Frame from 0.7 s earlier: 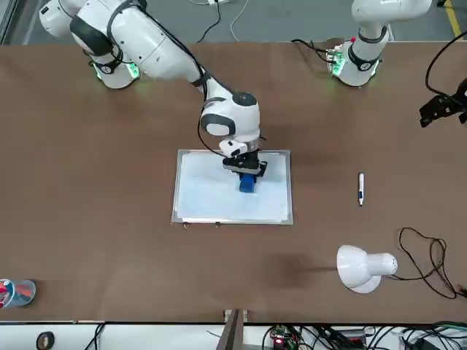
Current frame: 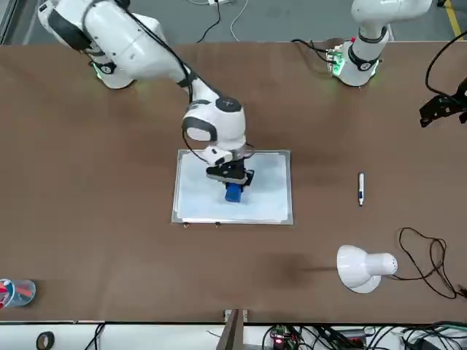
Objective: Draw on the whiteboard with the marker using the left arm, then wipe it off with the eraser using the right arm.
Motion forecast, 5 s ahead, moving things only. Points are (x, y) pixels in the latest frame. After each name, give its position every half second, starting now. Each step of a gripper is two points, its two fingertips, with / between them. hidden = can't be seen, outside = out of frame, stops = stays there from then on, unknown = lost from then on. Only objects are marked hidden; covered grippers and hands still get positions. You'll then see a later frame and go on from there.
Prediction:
blue eraser: (234, 189) (184, 190) (136, 192) (94, 196) (86, 194) (94, 190) stops
left gripper: (226, 187)/(243, 190) (175, 188)/(193, 189) (126, 192)/(146, 190) (83, 197)/(104, 195) (76, 195)/(96, 193) (84, 191)/(103, 190) (84, 190)/(102, 189) (82, 191)/(103, 189) (80, 192)/(105, 189) (74, 198)/(104, 195) (39, 205)/(77, 201)

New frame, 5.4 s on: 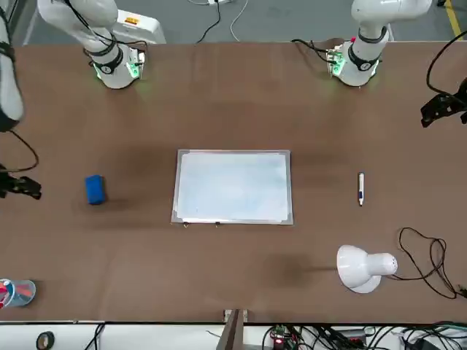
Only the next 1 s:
left gripper: (1, 197)/(38, 198) (0, 169)/(8, 170) outside

